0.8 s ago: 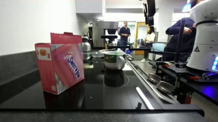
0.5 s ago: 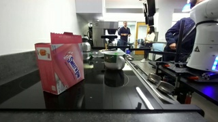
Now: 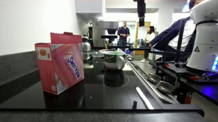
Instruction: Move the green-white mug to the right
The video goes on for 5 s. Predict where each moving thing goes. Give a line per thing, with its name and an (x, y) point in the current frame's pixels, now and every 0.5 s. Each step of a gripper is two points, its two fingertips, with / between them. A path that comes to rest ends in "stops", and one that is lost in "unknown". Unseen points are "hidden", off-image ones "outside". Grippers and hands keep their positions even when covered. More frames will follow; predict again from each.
green-white mug: (114, 61) (114, 61) (114, 61) (114, 61) (114, 60) (114, 59) (112, 57) (111, 54) (111, 54) stops
gripper: (142, 26)/(142, 26) (121, 38)/(112, 37) (114, 50)/(101, 51) (111, 60)/(99, 63) (106, 65)/(101, 66) (106, 64)/(105, 64) (105, 60)/(104, 60) (105, 56)/(104, 56) (106, 58)/(104, 59) (106, 59)/(104, 59) (112, 52)/(103, 55)

